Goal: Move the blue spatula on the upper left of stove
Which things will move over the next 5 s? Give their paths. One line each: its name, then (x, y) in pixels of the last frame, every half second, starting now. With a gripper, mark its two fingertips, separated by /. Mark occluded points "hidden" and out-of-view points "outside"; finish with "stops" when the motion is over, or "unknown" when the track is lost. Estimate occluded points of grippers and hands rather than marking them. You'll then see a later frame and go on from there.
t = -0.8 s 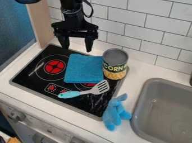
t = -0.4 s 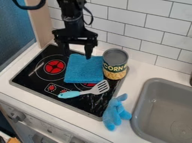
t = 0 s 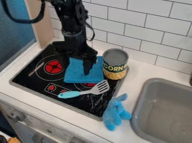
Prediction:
spatula with blue handle: (86, 91) (86, 91) (86, 91) (86, 90) (86, 87) (92, 80) (73, 55) (49, 42) (47, 44) (49, 47) (51, 50)
black robot gripper: (65, 69)/(86, 75) (60, 88)/(74, 103) (61, 89)/(68, 105) (66, 93)/(71, 103) (67, 94)/(71, 101) (72, 90)/(77, 97) (59, 64)/(66, 68) (38, 51)/(47, 55) (34, 53)/(43, 57) (36, 56)/(44, 60) (37, 59)/(45, 62)

